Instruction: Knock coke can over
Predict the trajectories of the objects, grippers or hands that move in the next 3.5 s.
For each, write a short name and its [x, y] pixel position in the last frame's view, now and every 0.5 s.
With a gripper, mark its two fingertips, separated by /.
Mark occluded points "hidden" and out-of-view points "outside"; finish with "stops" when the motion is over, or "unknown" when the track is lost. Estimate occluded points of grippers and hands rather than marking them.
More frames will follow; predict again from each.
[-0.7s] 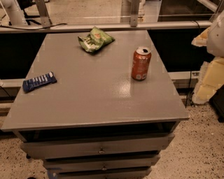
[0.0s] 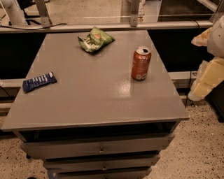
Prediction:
red coke can: [141, 64] [141, 64] [141, 64] [141, 64] [138, 64] [129, 66] [109, 72] [105, 71]
robot gripper: [191, 97]/[193, 42] [178, 87]/[189, 43] [162, 79]/[179, 45] [144, 73]/[166, 48] [128, 70]/[148, 49] [109, 66]/[129, 46] [84, 56]/[107, 37] [94, 62]/[118, 38]

